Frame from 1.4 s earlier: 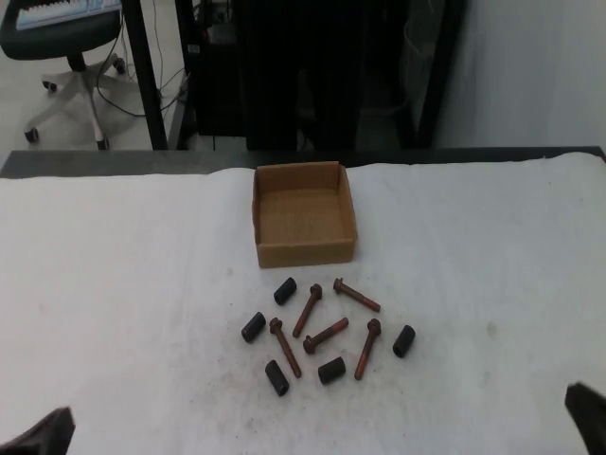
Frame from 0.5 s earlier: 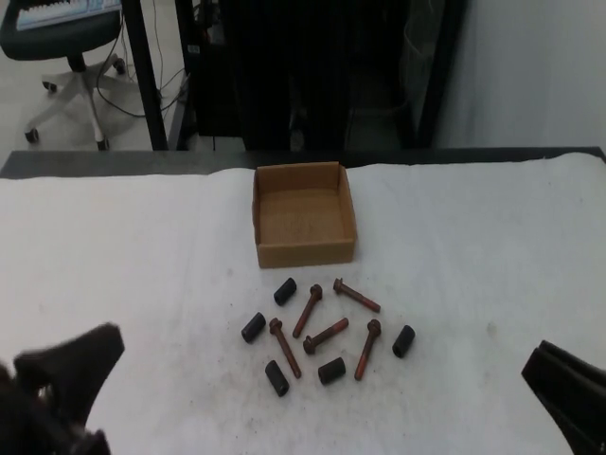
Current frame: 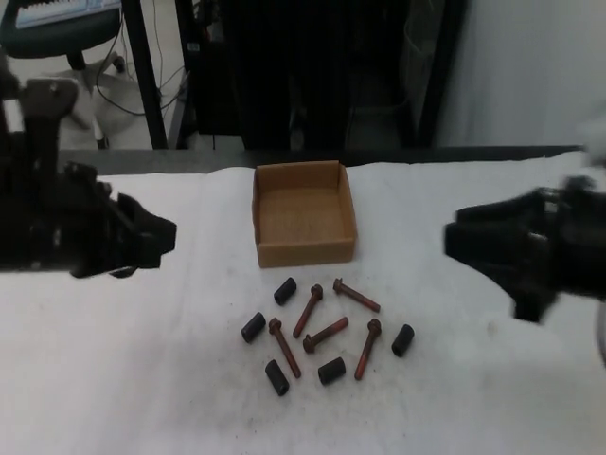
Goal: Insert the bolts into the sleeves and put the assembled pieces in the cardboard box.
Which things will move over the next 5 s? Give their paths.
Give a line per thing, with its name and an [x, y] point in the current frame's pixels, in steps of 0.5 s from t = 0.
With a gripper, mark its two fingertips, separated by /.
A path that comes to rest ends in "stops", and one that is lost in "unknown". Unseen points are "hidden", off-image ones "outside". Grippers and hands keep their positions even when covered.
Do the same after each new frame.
rusty bolt: [356, 295] [356, 295] [356, 295] [356, 295] [356, 295] [355, 295] [354, 297] [354, 297] [354, 297] [347, 291] [352, 221]
left gripper: [170, 225]/[174, 237] [171, 239]/[174, 251] [172, 254]/[174, 265] [172, 268]/[173, 279] [172, 272]/[173, 283] [171, 274]/[172, 284] [171, 274]/[172, 284] [171, 274]/[172, 284] [171, 274]/[172, 284] [171, 276]/[172, 286] [192, 282]/[194, 293]
right gripper: [446, 240]/[456, 215] [413, 258]/[424, 236] [381, 277]/[391, 256] [348, 296]/[358, 277] [345, 309]/[357, 288] [343, 310]/[354, 291] [344, 300]/[352, 290] [345, 300]/[353, 291] [344, 300]/[351, 290] [336, 294]/[345, 284] [341, 213]/[349, 202]

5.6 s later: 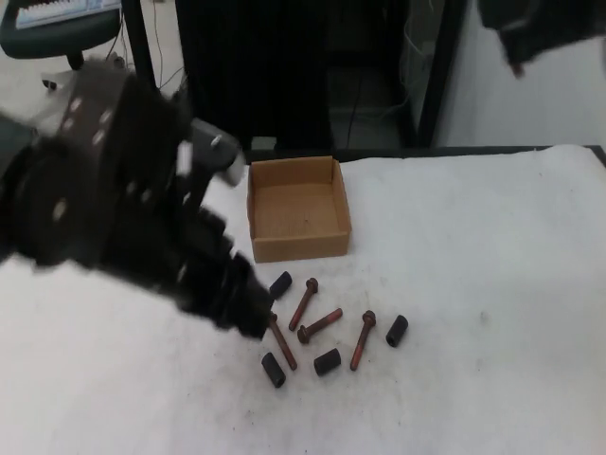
rusty bolt: [502, 30] [513, 131] [515, 157] stops
left gripper: [258, 294]/[267, 305] [258, 282]/[267, 286] [241, 312]/[261, 331] [236, 311]/[257, 332] [238, 307]/[262, 326] [240, 311]/[264, 332] [239, 320]/[262, 342] [237, 325]/[260, 348] [241, 325]/[261, 343] [245, 321]/[262, 336] [247, 317]/[263, 331]
right gripper: [483, 19]/[490, 3] [494, 120]/[503, 99] [496, 148]/[504, 126] stops

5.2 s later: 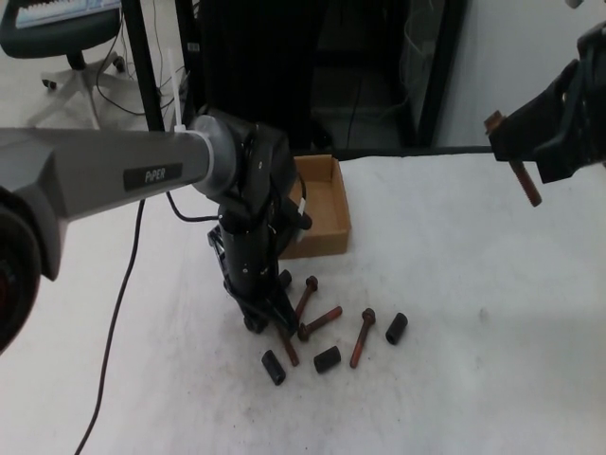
rusty bolt: [512, 158] [494, 72] [459, 35] [367, 95] [295, 145] [277, 144] [258, 161] [257, 171] [256, 180] [251, 187] [245, 200]
black sleeve: [256, 318] [251, 240] [236, 170] [244, 248] [250, 270] [250, 254] [249, 253] [249, 255] [250, 258] [251, 266] [253, 273]
left gripper: [248, 315]/[263, 329] [244, 239]/[257, 253] [236, 160]/[248, 182] [244, 237]/[256, 261] [250, 260]/[262, 284] [250, 243]/[264, 268] [249, 242]/[262, 266] [249, 244]/[263, 269] [250, 246]/[264, 271] [251, 255]/[264, 281] [253, 262]/[265, 288]
right gripper: [493, 149]/[503, 127] [481, 57]/[491, 40] [456, 16]/[466, 5] [363, 78]/[375, 58] [288, 130]/[299, 111] [267, 130]/[280, 110] [248, 146]/[261, 124] [247, 156]/[260, 135] [245, 166]/[259, 145] [240, 173]/[254, 152] [233, 185]/[246, 165]

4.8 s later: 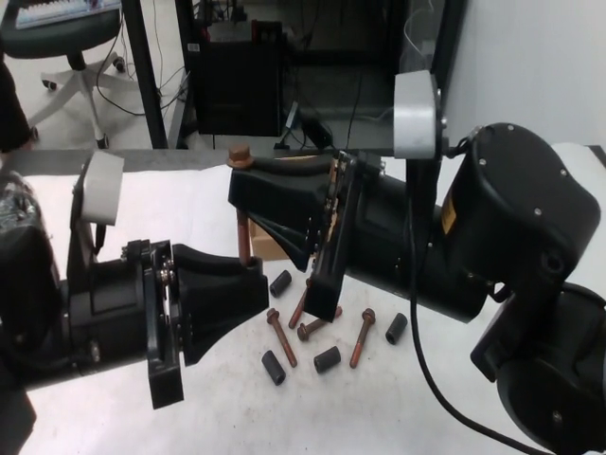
rusty bolt: [241, 204] [248, 196] [249, 197] [247, 210] [245, 225] [247, 228] [247, 270] [250, 273] [261, 176] [280, 169] [294, 199]
black sleeve: [253, 274] [254, 272] [252, 267] [250, 261] [249, 257] [249, 257] [246, 254] [249, 256] [262, 165] [283, 161] [297, 192]
left gripper: [253, 264]/[265, 289] [254, 261]/[266, 287] [252, 256]/[265, 281] [251, 250]/[264, 275] [250, 246]/[264, 270] [250, 246]/[263, 270] [246, 243]/[261, 267] [249, 244]/[263, 268] [262, 153]/[273, 171] [277, 156]/[290, 168] [289, 185]/[304, 195]
right gripper: [230, 188]/[243, 168] [237, 182]/[250, 162] [237, 181]/[251, 162] [236, 196]/[249, 176] [231, 228]/[252, 194] [235, 235]/[256, 195] [251, 217]/[269, 182] [336, 98]/[345, 77] [365, 164]/[371, 151] [424, 297]/[426, 284] [433, 293]/[433, 279]

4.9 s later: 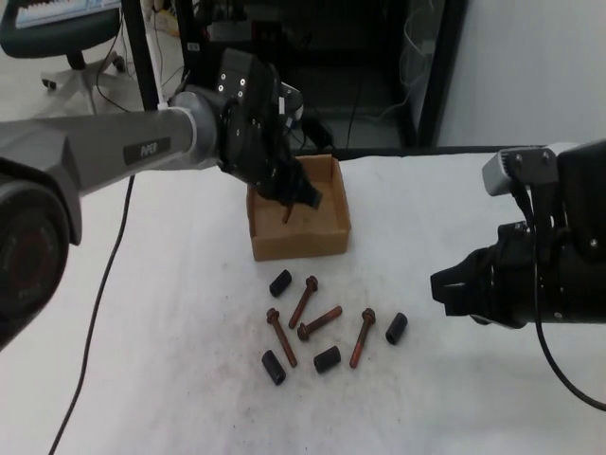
rusty bolt: [294, 197] [296, 212] [296, 218] [296, 218] [296, 218] hidden hidden hidden hidden hidden hidden
black sleeve: [297, 190] [295, 211] [294, 220] hidden hidden hidden hidden hidden hidden hidden hidden
black sleeve: [280, 283] [280, 283] [280, 283] [280, 283] [280, 283] [280, 283] [277, 281] [268, 273] stops
left gripper: [291, 186]/[305, 196] [276, 177]/[297, 190] [251, 165]/[275, 181] [279, 200]/[302, 217] [312, 255]/[335, 269] [296, 288]/[317, 302] [287, 289]/[308, 301] [287, 282]/[307, 292] [286, 291]/[305, 301] [288, 286]/[307, 294] [286, 293]/[304, 303]
right gripper: [434, 292]/[434, 278] [430, 301]/[430, 287] [435, 303]/[436, 288] [439, 303]/[439, 288] [440, 312]/[439, 297] [443, 331]/[442, 316] [442, 337]/[440, 321] [442, 337]/[440, 321] [442, 337]/[440, 321] [441, 337]/[439, 322] [437, 340]/[436, 325]

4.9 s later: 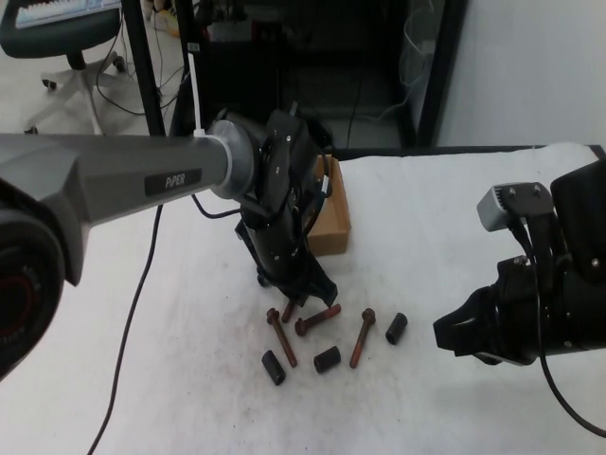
rusty bolt: [294, 296] [295, 295] [295, 293] [294, 295] [299, 234] [245, 209] [168, 190] [136, 182] [126, 199] [124, 216] [130, 227]
left gripper: [285, 294]/[304, 303] [289, 290]/[306, 300] [291, 289]/[305, 298] [290, 291]/[303, 299] [296, 220]/[309, 228] [243, 186]/[257, 195] [163, 165]/[180, 174] [130, 157]/[148, 167] [120, 172]/[139, 182] [118, 189]/[138, 199] [124, 199]/[143, 209]
right gripper: [437, 339]/[436, 324] [437, 344]/[436, 328] [437, 347]/[436, 331] [437, 347]/[436, 331] [434, 343]/[433, 327] [408, 257]/[410, 240] [351, 193]/[355, 177] [313, 255]/[321, 238] [317, 298]/[326, 280] [305, 311]/[324, 312] [287, 308]/[314, 320]

